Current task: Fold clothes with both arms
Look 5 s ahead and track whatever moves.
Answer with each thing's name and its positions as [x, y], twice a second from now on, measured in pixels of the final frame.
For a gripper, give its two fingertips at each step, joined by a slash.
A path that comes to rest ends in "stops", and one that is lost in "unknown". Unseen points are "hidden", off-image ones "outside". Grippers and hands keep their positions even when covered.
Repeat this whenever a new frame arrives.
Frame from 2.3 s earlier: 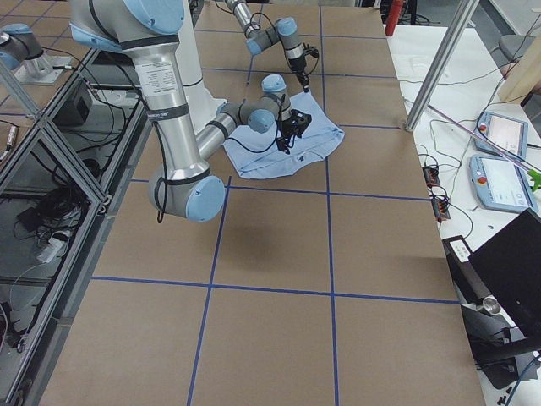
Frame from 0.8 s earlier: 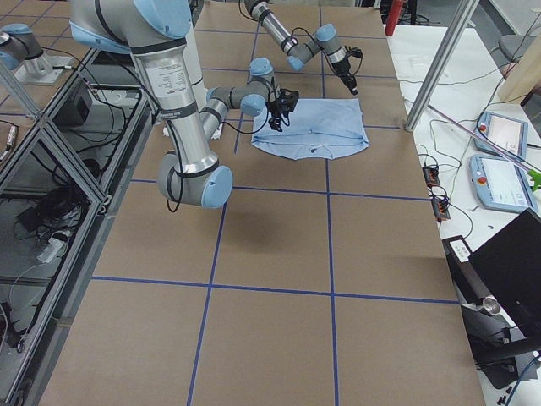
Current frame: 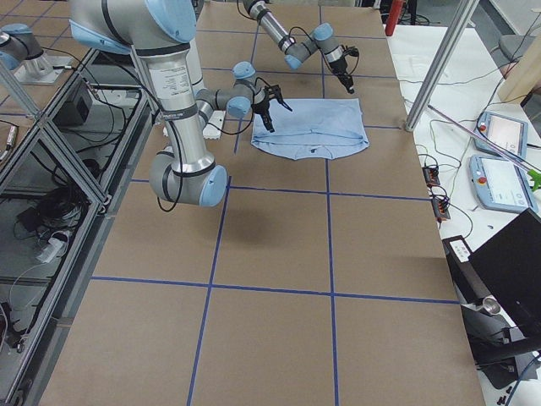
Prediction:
robot's left gripper: [350, 93]/[353, 94] [350, 92]/[352, 93] [350, 92]/[352, 93] [349, 92]/[352, 93] [349, 92]/[352, 93] [349, 92]/[352, 93] [348, 93]/[350, 94] [344, 89]/[346, 89] [333, 78]/[335, 78] stops
robot's right gripper: [270, 123]/[273, 132] [266, 128]/[267, 133] [266, 130]/[267, 132] [266, 134]/[266, 134] [263, 138]/[263, 138] [263, 135]/[264, 139] [263, 128]/[262, 141] [265, 129]/[258, 141] [266, 132]/[257, 144] [265, 136]/[256, 147] [264, 137]/[255, 147]

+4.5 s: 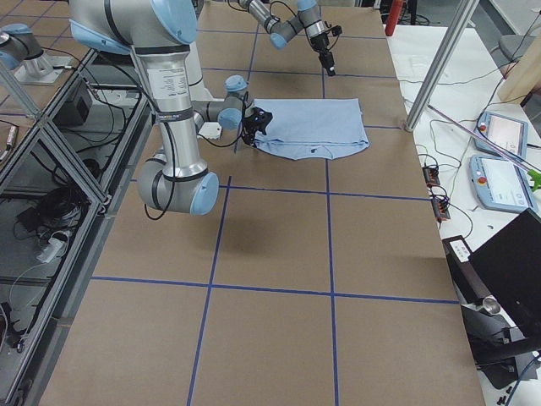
robot's left gripper: [331, 77]/[333, 76] [331, 76]/[333, 76] [331, 76]/[333, 76] [327, 79]/[329, 79] [290, 86]/[293, 87] [259, 92]/[263, 95] [256, 99]/[261, 103] [255, 99]/[261, 103] [255, 100]/[261, 103] [254, 102]/[257, 104] [252, 102]/[256, 104]
robot's right gripper: [265, 136]/[256, 147] [264, 137]/[255, 147] [260, 142]/[260, 142] [258, 137]/[258, 137] stops

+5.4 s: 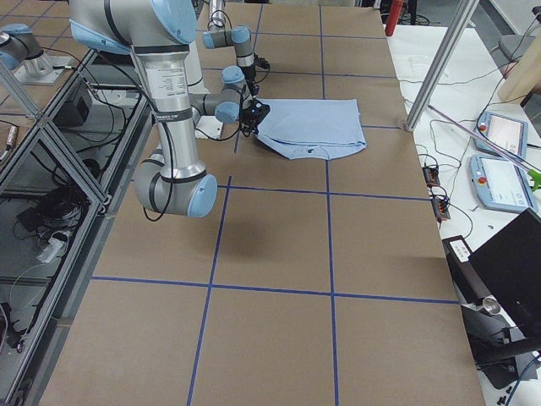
light blue shirt: [309, 129] [300, 127] [295, 126] [300, 126] [306, 126] [312, 125] [314, 126] stops
robot's left gripper: [254, 103]/[254, 103] [251, 96]/[251, 96] [240, 85]/[240, 85] [263, 75]/[264, 75] [293, 74]/[293, 74] [317, 83]/[317, 83] [336, 90]/[337, 90] [349, 78]/[355, 83] [349, 46]/[349, 52] [347, 0]/[343, 9] outside
robot's right gripper: [257, 133]/[257, 133] [254, 132]/[254, 132] [244, 124]/[244, 125] [269, 115]/[269, 116] [301, 120]/[301, 121] [321, 125]/[321, 125] [343, 134]/[341, 137] [366, 130]/[360, 144] [373, 156]/[370, 175] [363, 203]/[365, 226] [336, 240]/[339, 268]

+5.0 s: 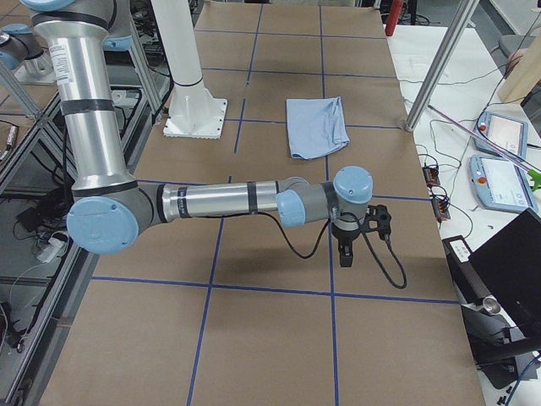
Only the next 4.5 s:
robot's left gripper: outside outside outside outside outside outside outside outside/[304, 1] outside outside
robot's right gripper: [338, 238]/[340, 266] [322, 251]/[323, 280] [308, 258]/[307, 287] [291, 259]/[289, 288] [289, 253]/[289, 280] [288, 252]/[289, 279] [289, 246]/[289, 273] [292, 242]/[292, 269] [292, 245]/[291, 273] [292, 246]/[291, 274]

